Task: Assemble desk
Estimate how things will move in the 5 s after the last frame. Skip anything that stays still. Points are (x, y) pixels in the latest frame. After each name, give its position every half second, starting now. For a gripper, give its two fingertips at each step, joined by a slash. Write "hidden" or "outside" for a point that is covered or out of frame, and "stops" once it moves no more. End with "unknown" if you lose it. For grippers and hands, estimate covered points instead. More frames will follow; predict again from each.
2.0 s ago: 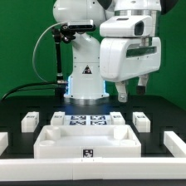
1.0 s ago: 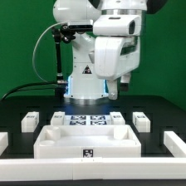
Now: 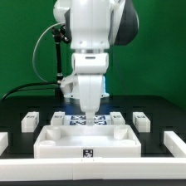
white square tabletop: (87, 142) (87, 142) (87, 141) (86, 141) (91, 142) (115, 147) (126, 149) stops
robot gripper: (90, 125)/(90, 114) (85, 135)/(86, 126) (85, 134)/(85, 131) (85, 134)/(85, 131) (89, 135)/(89, 132) (109, 139)/(108, 136) (116, 142)/(116, 138) (117, 144)/(115, 136) (117, 147)/(114, 134) (118, 144)/(117, 131) (126, 126)/(136, 115)

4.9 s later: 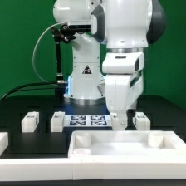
white table leg: (141, 121) (141, 121) (141, 121) (141, 121) (141, 121) (141, 121) (141, 121) (141, 121) (142, 116) (143, 111) (143, 93)
robot gripper: (123, 127)/(131, 116) (135, 120)/(157, 110) (134, 117)/(161, 110) (134, 114)/(165, 110) (133, 113)/(168, 111) (132, 117)/(163, 116) (131, 121)/(160, 120) (130, 124)/(158, 123) (134, 119)/(156, 118) (137, 114)/(153, 113) (138, 90)/(155, 89)

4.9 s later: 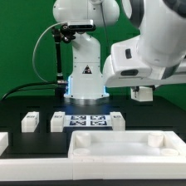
white table leg: (141, 93) (149, 95) (155, 74) (164, 78) (171, 77) (172, 94) (172, 109) (170, 119) (171, 125) stops
robot gripper: (137, 91)/(153, 90) (143, 88)/(160, 87) (146, 61)/(167, 59) (152, 59)/(174, 56) (156, 57)/(180, 54) (157, 73)/(181, 70) (158, 87)/(180, 85) (157, 97)/(179, 94) (158, 104)/(180, 100) (159, 104)/(182, 100) (159, 103)/(184, 98)

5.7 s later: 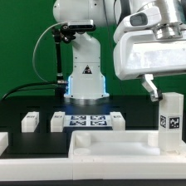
white table leg: (171, 125) (171, 125) (167, 125) (167, 126) (168, 126) (168, 126) (169, 126) (170, 126) (171, 127) (170, 127) (169, 127)
robot gripper: (159, 101)/(184, 95) (147, 110)/(184, 104) (154, 111)/(179, 107) (155, 110)/(178, 109) (156, 109)/(177, 111) (158, 108)/(173, 112) (156, 109)/(180, 110) (154, 110)/(184, 107) (155, 113)/(184, 107) (159, 111)/(180, 108) (156, 110)/(177, 110)

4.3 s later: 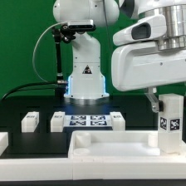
robot gripper: (160, 112)/(180, 107) (157, 111)/(180, 109) (155, 109)/(171, 111) (145, 110)/(183, 110) (141, 113)/(184, 108) (149, 116)/(184, 108) (154, 113)/(181, 111) (159, 112)/(179, 114) (159, 112)/(179, 115) (156, 113)/(182, 113) (153, 115)/(184, 112)

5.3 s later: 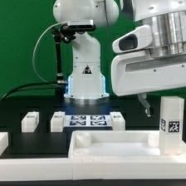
white square tabletop: (126, 149) (126, 149) (126, 149) (126, 149) (124, 148) (121, 147) stops
white table leg: (171, 129) (171, 129) (171, 129) (171, 129) (168, 129) (164, 128) stops
robot gripper: (151, 116)/(184, 111) (156, 114)/(183, 113) (161, 112)/(179, 116) (166, 111)/(175, 117) (166, 110)/(174, 118) (165, 108)/(173, 121) (170, 87)/(179, 93) (171, 87)/(180, 94) (173, 78)/(184, 78) (164, 83)/(184, 80) (150, 93)/(179, 91)

